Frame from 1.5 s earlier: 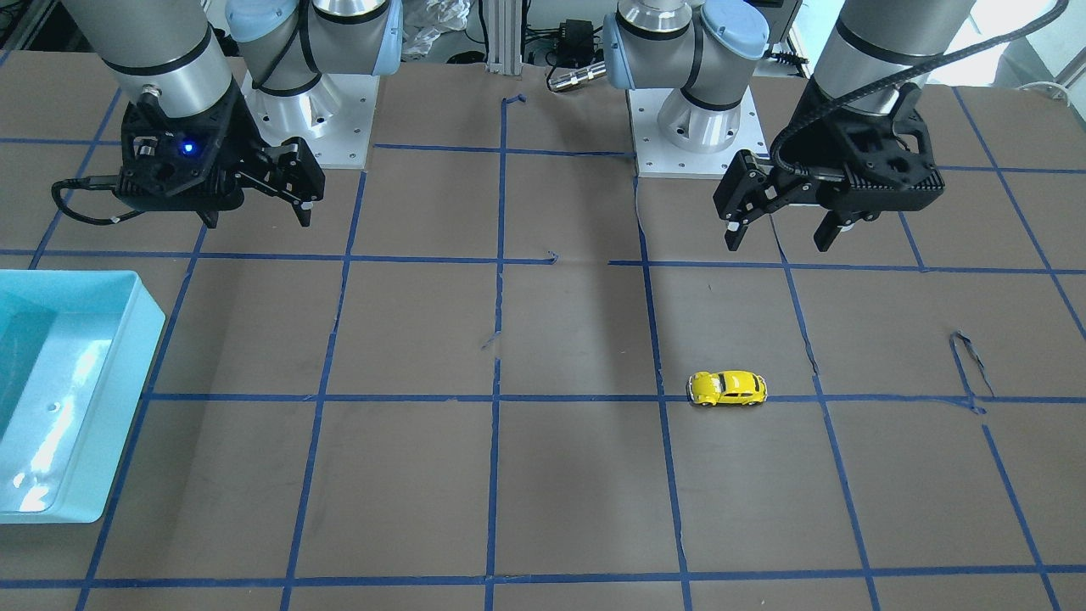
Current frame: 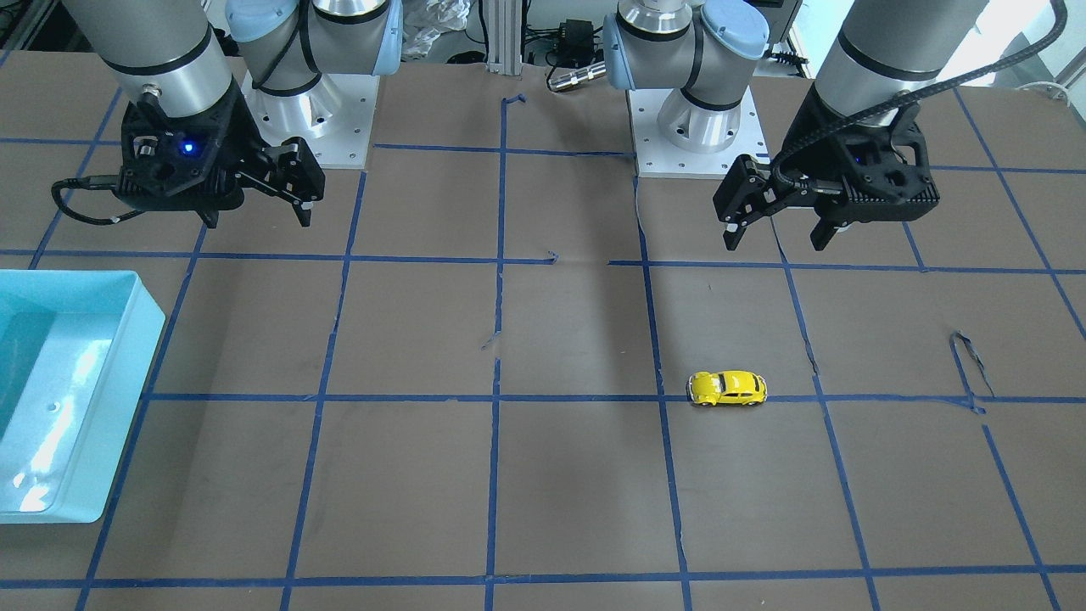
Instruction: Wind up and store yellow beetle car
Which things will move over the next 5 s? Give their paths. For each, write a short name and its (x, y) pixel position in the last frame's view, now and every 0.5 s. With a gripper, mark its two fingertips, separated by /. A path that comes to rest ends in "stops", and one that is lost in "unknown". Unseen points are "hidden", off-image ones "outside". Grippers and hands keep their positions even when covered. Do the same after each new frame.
yellow beetle toy car: (726, 389) (726, 389) (726, 389) (726, 389) (726, 389) (726, 389) (726, 389) (726, 389) (732, 389) (750, 390) (770, 390)
robot's left gripper: (810, 246)/(730, 246) (809, 255)/(728, 248) (790, 316)/(721, 280) (776, 373)/(743, 313) (777, 407)/(757, 348) (756, 407)/(744, 356) (747, 408)/(735, 359) (739, 410)/(726, 361) (734, 401)/(727, 372) (750, 401)/(742, 376) (775, 400)/(767, 375)

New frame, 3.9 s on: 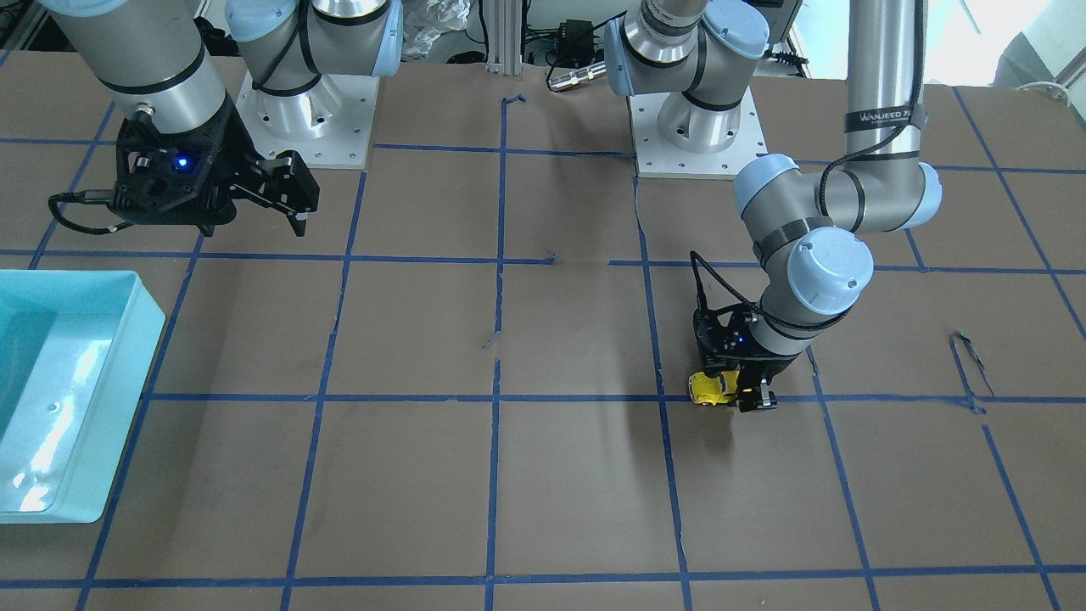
yellow beetle toy car: (726, 389) (745, 389) (763, 390) (792, 389) (803, 386) (814, 384) (794, 386) (661, 406) (432, 441) (184, 479) (163, 482)
robot's left gripper: (735, 405)/(725, 366) (741, 401)/(734, 376) (767, 400)/(759, 375) (797, 398)/(789, 373) (816, 396)/(807, 371) (831, 394)/(821, 369) (842, 402)/(826, 362) (854, 411)/(830, 358) (819, 416)/(784, 363) (790, 389)/(732, 345) (801, 351)/(730, 335)
robot's right gripper: (299, 229)/(216, 229) (297, 226)/(214, 226) (297, 223)/(213, 223) (290, 222)/(205, 221) (280, 223)/(193, 220) (280, 224)/(193, 221) (280, 223)/(193, 220) (279, 223)/(192, 220) (280, 223)/(193, 220) (278, 228)/(192, 226) (252, 288)/(161, 297)

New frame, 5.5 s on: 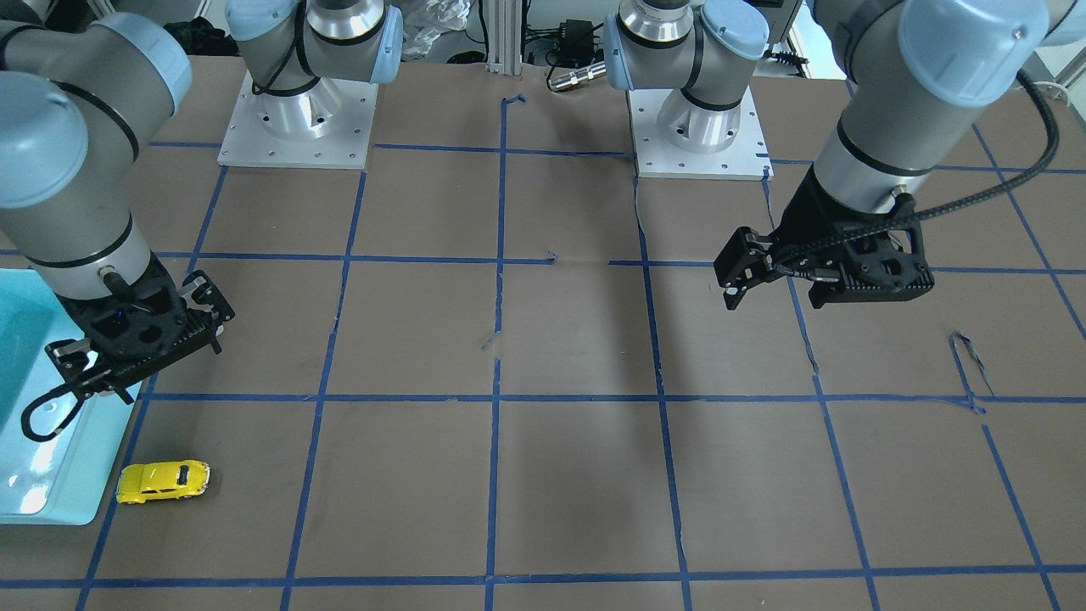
yellow beetle toy car: (163, 482) (163, 482) (163, 482) (163, 482) (163, 482) (163, 482) (138, 450) (80, 405) (8, 370) (4, 372) (27, 388)
robot's left gripper: (808, 303)/(730, 304) (803, 253)/(719, 257) (788, 240)/(703, 240) (787, 239)/(703, 239) (788, 239)/(704, 239) stops
robot's right gripper: (213, 348)/(131, 393) (186, 388)/(123, 449) (170, 430)/(126, 497) (178, 442)/(149, 508) (181, 446)/(159, 507) (175, 460)/(163, 493) (160, 434)/(147, 470) (92, 380)/(76, 418) outside outside (25, 377)/(8, 409)

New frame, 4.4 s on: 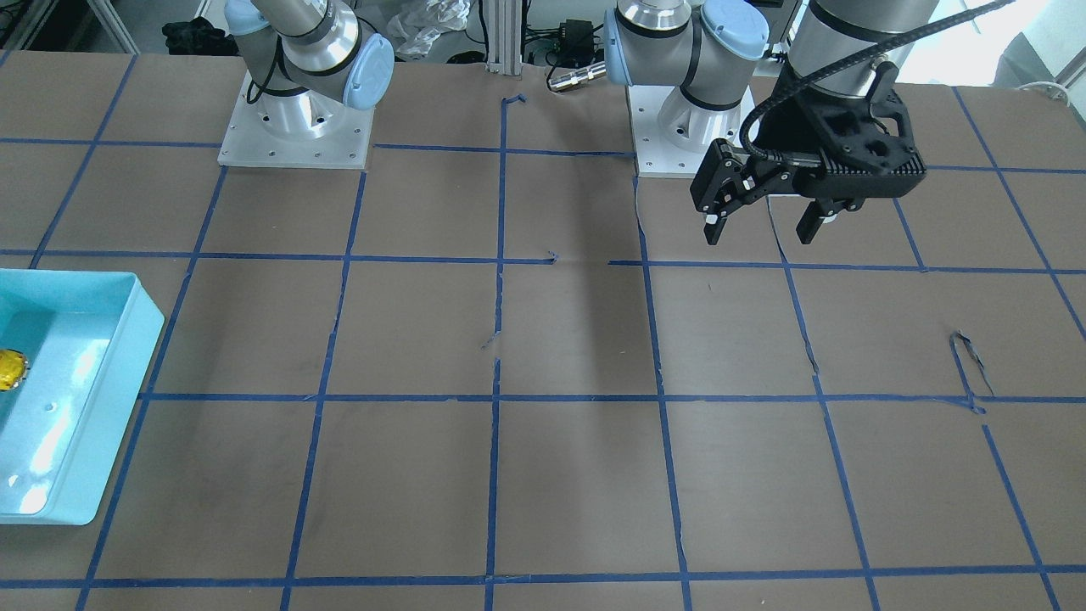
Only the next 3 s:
yellow beetle toy car: (0, 368) (22, 385) (45, 402) stops
robot's right gripper: outside (20, 375)/(3, 407) (39, 379)/(23, 412) (21, 349)/outside (49, 303)/outside (166, 284)/(77, 289) (268, 268)/(183, 270)

